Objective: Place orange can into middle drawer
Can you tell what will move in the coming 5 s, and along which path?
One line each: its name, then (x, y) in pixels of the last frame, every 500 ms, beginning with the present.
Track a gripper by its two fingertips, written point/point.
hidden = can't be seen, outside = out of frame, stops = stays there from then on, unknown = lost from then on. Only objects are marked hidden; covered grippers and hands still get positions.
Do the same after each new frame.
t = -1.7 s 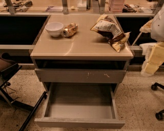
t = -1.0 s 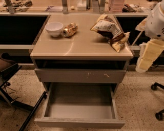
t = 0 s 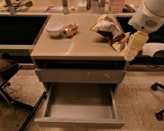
robot gripper: (128, 60)/(127, 56) (109, 52)/(108, 49) (89, 45)/(89, 41) (82, 38)/(82, 35) (81, 35)/(81, 32) (74, 29)/(74, 27) (72, 27)/(72, 25) (71, 26)/(71, 24) (70, 26)/(71, 24) (65, 31)/(66, 29) (62, 35)/(64, 31)

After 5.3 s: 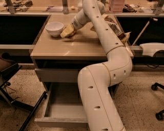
orange can: (70, 30) (69, 31) (69, 31) (72, 26) (86, 16) (105, 5) hidden hidden hidden hidden (159, 6)
robot gripper: (62, 36)/(63, 32) (62, 36)/(63, 33) (63, 36)/(64, 33) (66, 31)/(67, 28) (79, 20)/(80, 17) (96, 9)/(97, 6) outside outside outside outside (142, 5)/(150, 6)

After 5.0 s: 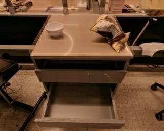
orange can: (159, 6) (134, 14) (107, 37) (102, 46) (105, 60) (109, 77) (111, 87) (104, 95) (90, 106) (88, 106) hidden
robot gripper: (142, 5)/(150, 6) (114, 16)/(129, 13) (87, 41)/(111, 37) (84, 51)/(109, 48) (87, 65)/(116, 61) (92, 81)/(124, 78) (95, 90)/(127, 88) (90, 97)/(118, 96) (77, 110)/(99, 106) (75, 111)/(94, 105) (75, 106)/(92, 99)

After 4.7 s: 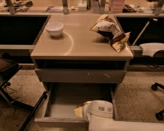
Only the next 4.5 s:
robot gripper: (75, 112)/(93, 104) (75, 103)/(92, 97) (75, 94)/(91, 90) (76, 94)/(91, 91) (79, 97)/(93, 94) (86, 101)/(100, 99) (89, 102)/(102, 101) (88, 102)/(103, 101) stops

